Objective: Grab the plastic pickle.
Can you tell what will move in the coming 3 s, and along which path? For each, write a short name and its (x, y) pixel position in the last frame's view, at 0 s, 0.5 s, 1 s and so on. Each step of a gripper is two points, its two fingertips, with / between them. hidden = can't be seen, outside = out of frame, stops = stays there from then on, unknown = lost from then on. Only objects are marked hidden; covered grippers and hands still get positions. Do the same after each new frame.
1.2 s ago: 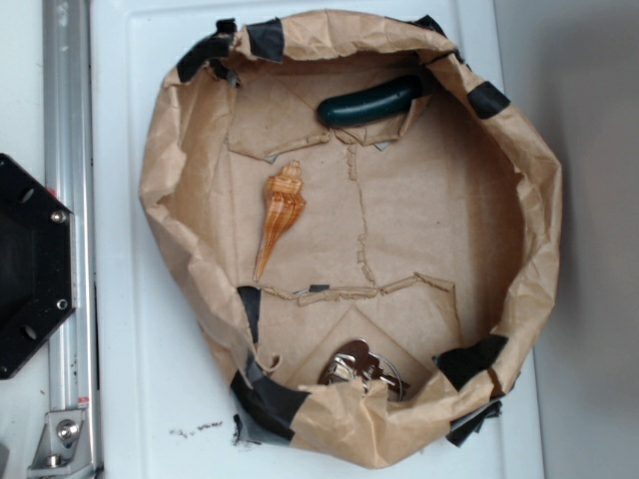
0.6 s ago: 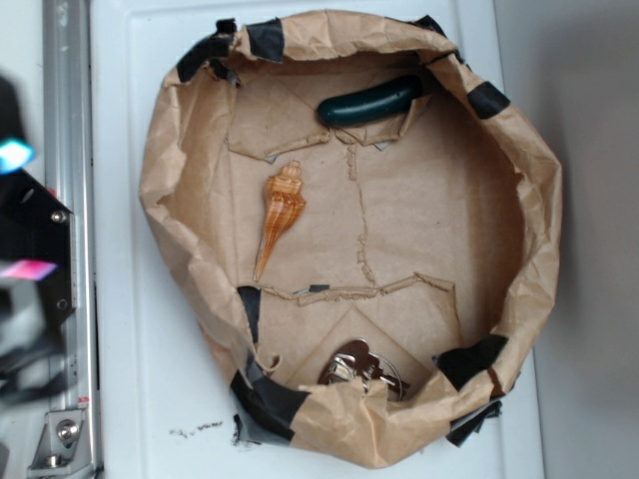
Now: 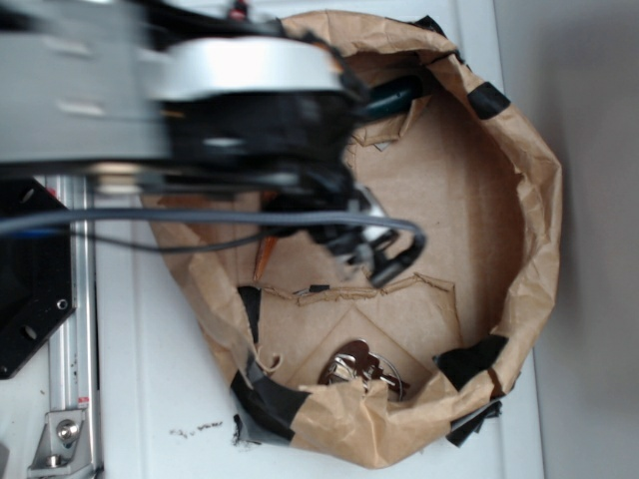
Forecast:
black robot gripper: (361, 249)/(334, 105) (406, 233)/(390, 94) (387, 198)/(370, 66) (379, 187)/(359, 58) (384, 194)/(364, 82) (394, 204)/(382, 131) (404, 215)/(399, 180)

